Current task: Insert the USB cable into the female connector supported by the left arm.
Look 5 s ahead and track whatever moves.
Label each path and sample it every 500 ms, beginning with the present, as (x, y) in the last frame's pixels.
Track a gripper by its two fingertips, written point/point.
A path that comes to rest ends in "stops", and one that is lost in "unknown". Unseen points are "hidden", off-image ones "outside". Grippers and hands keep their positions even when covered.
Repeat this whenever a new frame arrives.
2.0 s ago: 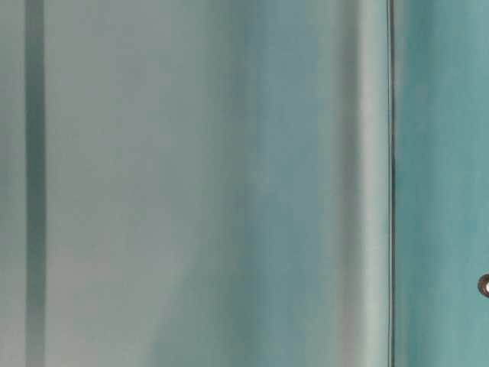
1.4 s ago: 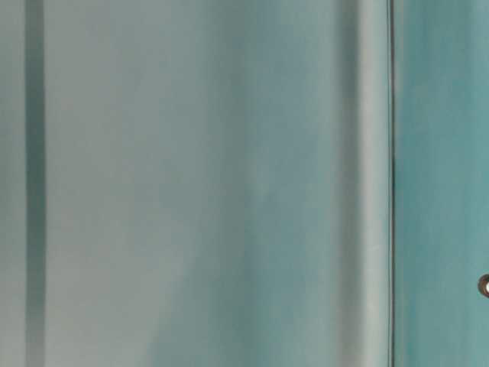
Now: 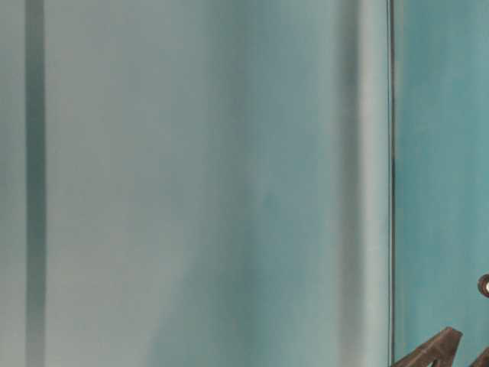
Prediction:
left gripper: (455, 330)/(487, 348) (473, 339)/(487, 362) outside outside outside outside outside outside outside outside outside

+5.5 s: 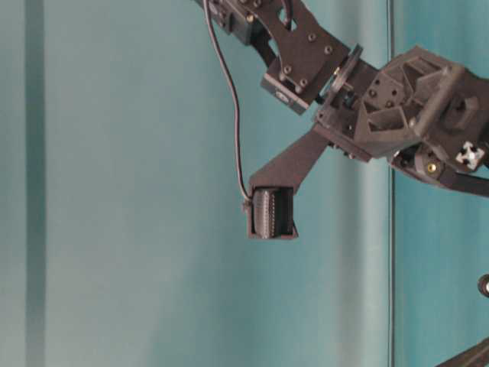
round black connector fitting: (486, 286) (486, 286) (486, 286) (486, 286) (486, 286) (486, 285) (486, 285) (486, 280) (486, 277) (486, 275) (486, 272)

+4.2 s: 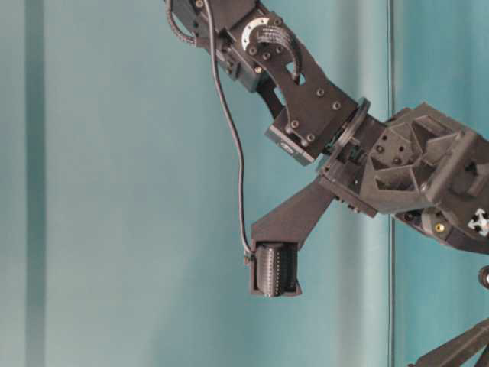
round black connector fitting: (486, 277) (486, 274) (486, 271) (486, 268) (487, 261) stops
right gripper: outside outside outside outside outside outside (451, 102)/(475, 92) (429, 44)/(455, 30) outside outside outside

